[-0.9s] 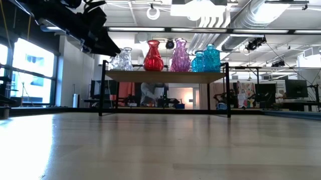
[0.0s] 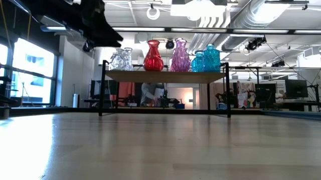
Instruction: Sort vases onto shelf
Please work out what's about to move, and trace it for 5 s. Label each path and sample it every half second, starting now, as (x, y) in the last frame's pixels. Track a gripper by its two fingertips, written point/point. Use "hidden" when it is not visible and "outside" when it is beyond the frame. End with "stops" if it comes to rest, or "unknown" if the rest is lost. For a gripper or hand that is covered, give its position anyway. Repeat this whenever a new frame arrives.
robot's left gripper: (122, 47)/(124, 42) (115, 8)/outside outside (96, 6)/outside (95, 24)/(92, 15) (94, 37)/(92, 29) (95, 48)/(93, 41) (94, 52)/(91, 46) (94, 52)/(91, 46) (92, 57)/(89, 52) (92, 58)/(89, 53)
robot's right gripper: outside outside outside outside outside outside outside outside (267, 6)/(259, 13) (265, 18)/(257, 24) (264, 28)/(257, 34)

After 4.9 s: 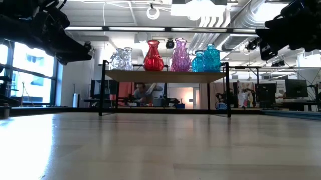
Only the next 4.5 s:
robot's left gripper: (92, 58)/(89, 53) (93, 63)/(90, 58) (90, 73)/(88, 69) (92, 67)/(90, 62) (89, 55)/(86, 49) (88, 47)/(85, 39) stops

